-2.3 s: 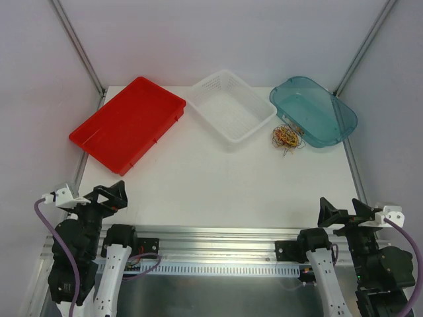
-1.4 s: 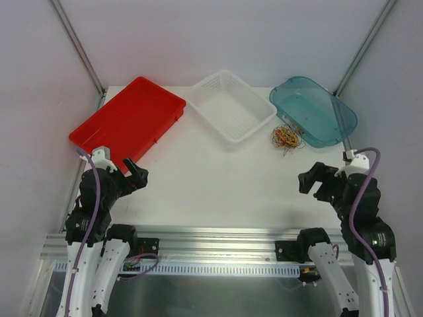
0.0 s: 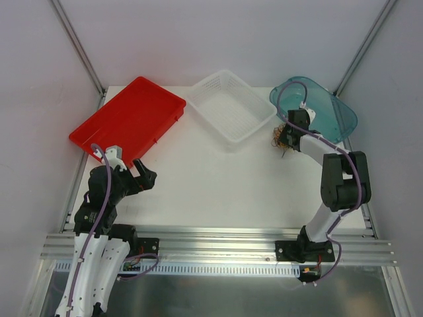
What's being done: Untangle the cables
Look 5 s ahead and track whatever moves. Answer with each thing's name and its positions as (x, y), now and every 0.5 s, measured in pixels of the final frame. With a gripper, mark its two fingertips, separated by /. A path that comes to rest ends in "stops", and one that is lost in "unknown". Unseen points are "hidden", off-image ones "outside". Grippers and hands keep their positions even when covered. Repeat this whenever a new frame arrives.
tangled bundle of cables: (286, 137) (258, 165) (231, 193) (214, 211) (215, 211) (215, 212) (215, 212) (209, 203) (196, 188) (182, 187) (175, 187)
thin yellow cable: (286, 137) (259, 166) (231, 194) (215, 212) (215, 212) (215, 213) (216, 214) (224, 204) (237, 187) (239, 183) (242, 180)
thin yellow cable: (286, 137) (258, 166) (231, 194) (214, 212) (215, 212) (215, 213) (215, 214) (208, 205) (194, 189) (179, 189) (171, 189)
robot's left gripper: (133, 178)/(155, 173) (137, 179)/(158, 174) (152, 181)/(170, 179) (173, 198)/(188, 196) (188, 209)/(205, 209) (199, 211)/(209, 210) (205, 211)/(206, 210) (197, 206)/(197, 206) (173, 185)/(174, 185) (160, 187)/(161, 187) (157, 188)/(158, 188)
robot's right gripper: (284, 139)/(289, 141) (279, 150)/(279, 150) (237, 176)/(237, 176) (221, 200)/(232, 192) (230, 203)/(241, 199) (225, 210)/(234, 206) (224, 211)/(229, 208) (244, 199)/(244, 199) (300, 175)/(300, 175) (308, 172)/(308, 172) (305, 190)/(305, 190)

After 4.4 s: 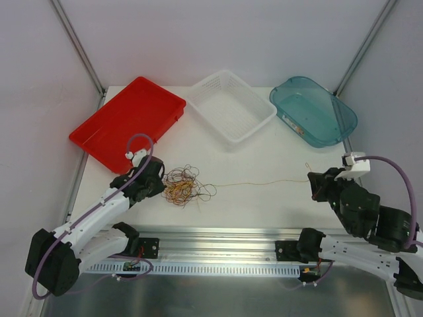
tangled bundle of cables: (183, 187) (176, 187) (168, 188) (170, 189) (175, 191) (179, 194) (180, 195) (180, 195) (180, 194) (181, 191) (179, 186)
thin yellow cable: (239, 184) (241, 181) (244, 178) (241, 182) (233, 190) (231, 189) (231, 189) (231, 189) (231, 189) (232, 185) (233, 177)
thin yellow cable: (180, 189) (172, 189) (165, 190) (168, 191) (173, 193) (177, 196) (178, 197) (179, 197) (179, 196) (179, 193) (177, 187)
robot's left gripper: (160, 187)/(161, 186) (159, 188)/(160, 187) (143, 188)/(144, 188) (145, 190)/(146, 189) (159, 188)/(160, 187) (164, 191)/(165, 191) (165, 195)/(167, 194) (166, 195)/(167, 194) (166, 195)/(168, 195) (160, 193)/(162, 193) (153, 189)/(154, 188)
robot's right gripper: (310, 172)/(310, 172) (300, 187)/(300, 187) (336, 169)/(336, 169) (328, 159)/(328, 159) (284, 176)/(302, 182) (230, 199)/(244, 190) (213, 194)/(223, 185) (207, 193)/(215, 186) (204, 198)/(206, 195) (220, 184)/(220, 184) (256, 168)/(256, 168)

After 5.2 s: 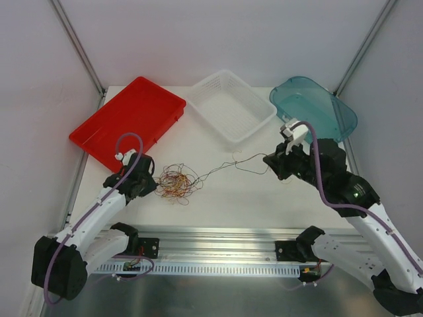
tangled bundle of cables: (177, 183) (181, 186) (183, 188) (183, 188) (183, 189) (184, 191) (184, 192) (184, 192) (184, 192) (184, 192) (181, 190)
thin yellow cable: (234, 173) (232, 187) (238, 200) (238, 200) (238, 199) (239, 197) (240, 195) (241, 192) (241, 192) (261, 167) (305, 153)
thin yellow cable: (175, 184) (178, 188) (179, 190) stops
robot's left gripper: (152, 187)/(153, 186) (159, 184)/(160, 183) (158, 183)/(177, 179) (180, 200)/(198, 198) (198, 197)/(216, 196) (205, 200)/(208, 200) (205, 200)/(206, 200) (203, 200)/(204, 200) (202, 200)/(203, 200) (191, 205)/(192, 205) (184, 201)/(185, 201)
robot's right gripper: (265, 158)/(265, 158) (241, 185)/(248, 181) (241, 189)/(250, 183) (240, 194)/(251, 187) (245, 192)/(260, 186) (239, 193)/(253, 187) (243, 190)/(244, 190) (238, 182)/(248, 177) (236, 188)/(244, 184) (261, 164)/(261, 164) (308, 119)/(308, 119)

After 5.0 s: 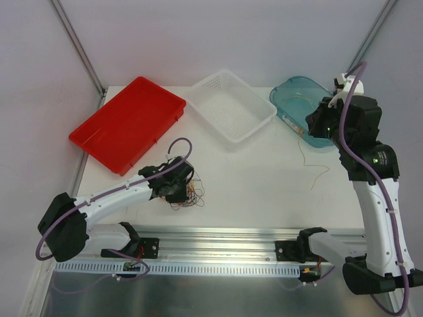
tangled bundle of cables: (181, 190) (180, 189) (180, 189) (180, 189) (180, 189) (180, 189) (180, 189) (181, 189) (220, 189) (230, 186) (229, 187)
thin yellow cable: (309, 152) (295, 124) (287, 102) (310, 108) (314, 111) (314, 116) stops
thin yellow cable: (180, 191) (178, 191) (177, 190) (177, 190) (177, 190) (177, 190) (177, 190) (178, 190) (216, 191) (227, 188) (226, 188)
robot's left gripper: (185, 201)/(186, 201) (188, 183)/(206, 182) (167, 159)/(191, 159) (150, 168)/(175, 170) (150, 169)/(174, 172) (151, 169)/(175, 173) (154, 168)/(178, 170) (164, 187)/(183, 184) (212, 189)/(226, 189) (205, 188)/(223, 188) (217, 172)/(230, 171)
robot's right gripper: (309, 118)/(309, 118) (301, 112)/(301, 112) (313, 82)/(313, 82) (334, 68)/(334, 68) (327, 88)/(327, 88) (316, 101)/(329, 105) (283, 110)/(304, 113) (234, 171)/(252, 166) (247, 169)/(267, 166) (252, 175)/(271, 171) (251, 181)/(269, 180)

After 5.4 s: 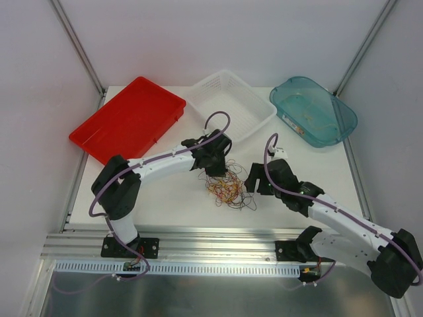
tangled bundle of cables: (227, 187) (220, 185) (216, 183) (224, 177) (234, 172) (236, 174) (234, 177) (236, 178) (250, 172) (271, 164) (257, 180)
thin yellow cable: (225, 188) (218, 184) (210, 178) (195, 159) (182, 147) (190, 159) (189, 167) (188, 168) (182, 162) (189, 160) (189, 179)
robot's left gripper: (224, 175)/(225, 175) (223, 171)/(224, 171) (222, 157)/(222, 157) (177, 124)/(178, 124) (137, 122)/(138, 122) (161, 140)/(162, 140) (169, 154)/(170, 154) (166, 157)/(167, 157) (138, 154)/(139, 154) (137, 161)/(138, 161) (151, 186)/(153, 184)
robot's right gripper: (246, 182)/(263, 184) (234, 184)/(250, 187) (238, 187)/(238, 187) (262, 180)/(262, 180) (288, 180)/(288, 180) (269, 174)/(284, 177) (233, 171)/(247, 166) (227, 181)/(238, 176) (264, 155)/(264, 155) (282, 143)/(282, 143) (260, 168)/(260, 168)

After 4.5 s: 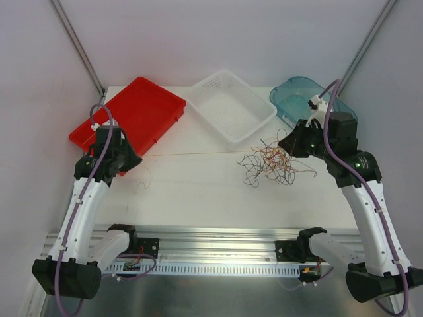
tangled bundle of cables: (272, 163) (258, 179) (252, 184) (249, 182) (243, 182) (240, 181) (240, 182) (238, 186) (237, 187) (237, 188) (255, 186)
thin yellow cable: (189, 158) (189, 178) (194, 175) (201, 172) (202, 174) (202, 173) (203, 172) (203, 167) (201, 163) (198, 159) (153, 134)
robot's left gripper: (137, 160)/(138, 160) (150, 184)/(152, 183) (158, 187)/(175, 183) (179, 175)/(198, 174) (204, 175)/(218, 164) (211, 173)/(219, 164) (217, 168)/(218, 167) (206, 153)/(207, 153) (203, 148)/(204, 148) (195, 149)/(196, 148) (154, 128)/(155, 128)
robot's right gripper: (282, 143)/(282, 143) (263, 166)/(263, 166) (250, 175)/(250, 175) (249, 172)/(249, 172) (247, 172)/(247, 172) (243, 169)/(243, 169) (244, 171)/(244, 171) (246, 176)/(256, 175) (246, 177)/(258, 178) (245, 187)/(255, 189) (266, 185)/(266, 185)

